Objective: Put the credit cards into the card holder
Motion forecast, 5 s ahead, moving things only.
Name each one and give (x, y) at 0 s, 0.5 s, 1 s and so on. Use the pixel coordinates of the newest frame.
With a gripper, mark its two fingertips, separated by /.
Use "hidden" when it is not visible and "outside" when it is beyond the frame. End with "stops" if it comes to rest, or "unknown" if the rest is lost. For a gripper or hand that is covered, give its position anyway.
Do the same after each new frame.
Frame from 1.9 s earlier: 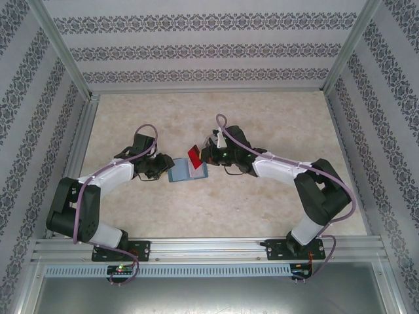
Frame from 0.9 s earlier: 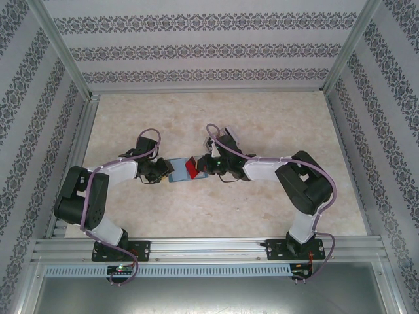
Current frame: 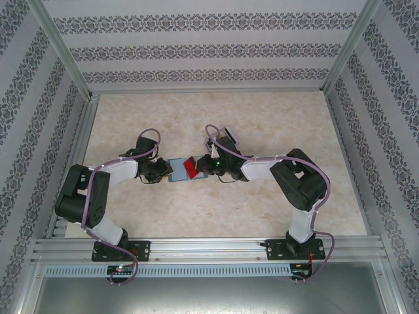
robot's right gripper: (196, 167)/(197, 167) (196, 165)/(196, 165) (193, 166)/(194, 166) (192, 167)/(193, 167) (193, 168)/(197, 169) (199, 164)/(201, 164) (196, 167)/(198, 167) (192, 168)/(194, 168) (188, 168)/(191, 168) stops

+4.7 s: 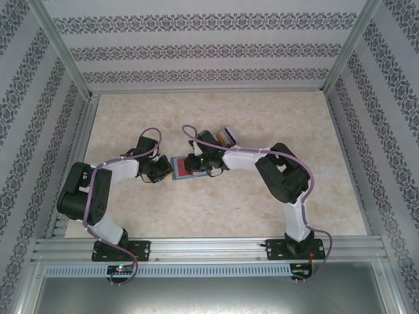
robot's left gripper: (172, 172)/(172, 172) (170, 168)/(174, 165) (161, 168)/(168, 164) (165, 169)/(172, 165) (170, 162)/(171, 162) (170, 160)/(170, 160) (171, 159)/(171, 159) (170, 158)/(170, 158) (170, 156)/(170, 156) (174, 153)/(174, 153) (174, 153)/(174, 153)
robot's right gripper: (186, 167)/(188, 167) (186, 168)/(189, 168) (187, 169)/(190, 169) (187, 169)/(190, 169) (188, 168)/(191, 168) (183, 166)/(191, 167) (179, 165)/(187, 166) (181, 163)/(189, 164) (181, 161)/(190, 161) stops

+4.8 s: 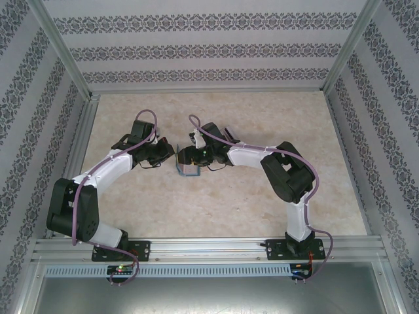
robot's left gripper: (174, 153)/(174, 153) (174, 154)/(174, 153) (174, 154)/(174, 154) (174, 154)/(174, 154) (174, 154)/(174, 154) (174, 154)/(174, 154) (173, 156)/(173, 155) (168, 165)/(168, 165) (160, 172)/(163, 169) (154, 162)/(160, 158) (160, 162)/(165, 159)
robot's right gripper: (178, 161)/(187, 162) (179, 162)/(188, 164) (179, 162)/(188, 163) (180, 163)/(188, 165) (178, 162)/(187, 163) (179, 162)/(187, 164) (181, 164)/(188, 165) (184, 165)/(190, 165) (184, 164)/(189, 165) (191, 163)/(196, 164) (197, 162)/(199, 162)

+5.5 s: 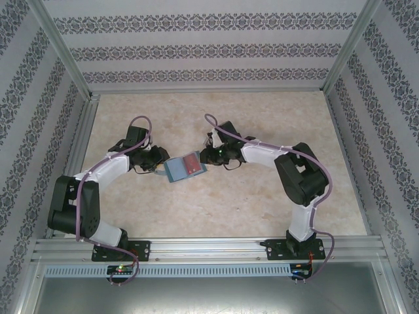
red credit card with black stripe: hidden (230, 136) (230, 136) (230, 136) (231, 136) (232, 136) (232, 135) (233, 132) (233, 128) (229, 128) (223, 129)
robot's left gripper: (163, 162)/(168, 158) (178, 155)/(184, 152) (197, 149)/(204, 145) (210, 148)/(216, 145) (211, 148)/(218, 144) (211, 148)/(218, 144) (211, 148)/(218, 144) (211, 148)/(218, 144) (211, 146)/(218, 142) (211, 139)/(217, 136) (211, 132)/(217, 129)
robot's right gripper: (201, 160)/(204, 161) (217, 142)/(221, 143) (238, 132)/(245, 134) (228, 133)/(235, 135) (226, 135)/(233, 137) (226, 135)/(233, 137) (226, 133)/(232, 134) (231, 132)/(233, 132) (237, 126)/(237, 126) (239, 125)/(240, 125) (225, 131)/(225, 131)

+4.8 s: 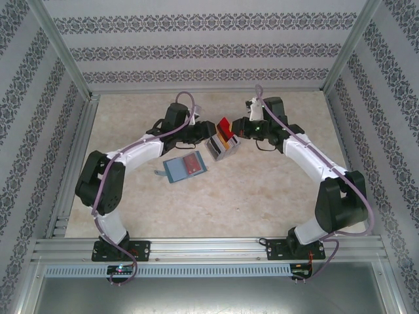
red credit card with black stripe: (225, 129) (219, 130) (216, 127) (213, 125) (212, 126) (202, 142) (191, 158) (183, 171) (183, 168) (184, 166) (185, 164)
robot's left gripper: (212, 135)/(218, 131) (211, 133)/(216, 130) (207, 130)/(211, 126) (208, 130)/(211, 126) (208, 127)/(208, 127) (189, 148)/(189, 148) (179, 169)/(180, 169) (180, 170)/(180, 170) (179, 168)/(179, 168) (180, 166)/(180, 166) (181, 164)/(181, 164)
robot's right gripper: (230, 128)/(230, 128) (222, 131)/(222, 131) (221, 127)/(221, 127) (219, 126)/(219, 126) (218, 127)/(218, 127) (210, 142)/(214, 144) (199, 159)/(203, 160) (198, 161)/(202, 162) stops

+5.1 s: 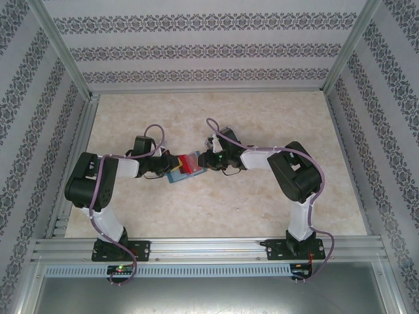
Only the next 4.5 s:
robot's left gripper: (181, 164)/(181, 164) (181, 164)/(182, 164) (182, 165)/(183, 164) (183, 166)/(183, 165) (184, 166)/(184, 166) (187, 165)/(190, 162) (184, 166)/(188, 163) (181, 167)/(186, 164) (178, 167)/(181, 165) (176, 170)/(176, 170)

